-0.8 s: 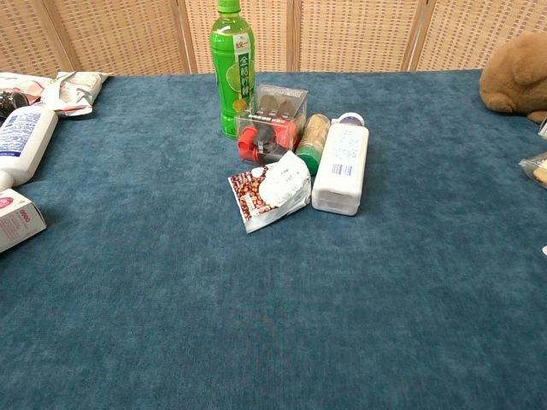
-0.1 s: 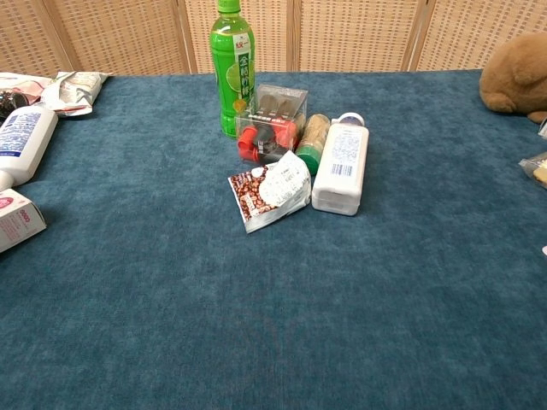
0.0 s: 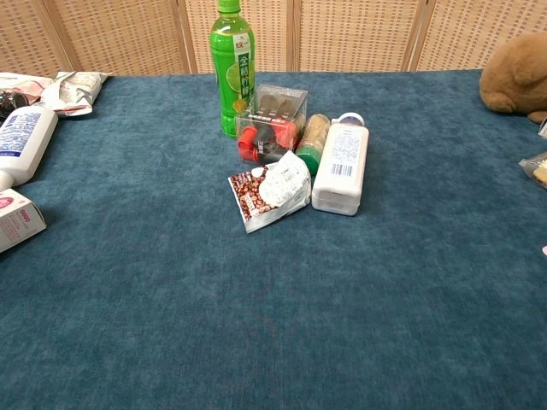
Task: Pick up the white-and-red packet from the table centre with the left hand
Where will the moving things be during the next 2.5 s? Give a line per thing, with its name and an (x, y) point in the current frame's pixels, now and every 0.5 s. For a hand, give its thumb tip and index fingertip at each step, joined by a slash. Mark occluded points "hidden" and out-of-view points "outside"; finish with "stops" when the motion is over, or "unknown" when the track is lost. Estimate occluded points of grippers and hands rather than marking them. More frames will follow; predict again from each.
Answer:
white-and-red packet: (271, 191) (271, 191) (271, 191) (256, 184) (226, 147) (152, 26)
left robot hand: outside (154, 206)/(194, 107) (252, 220)/(281, 139) (259, 197)/(276, 147) (243, 143)/(252, 123) (159, 3)/(171, 0)

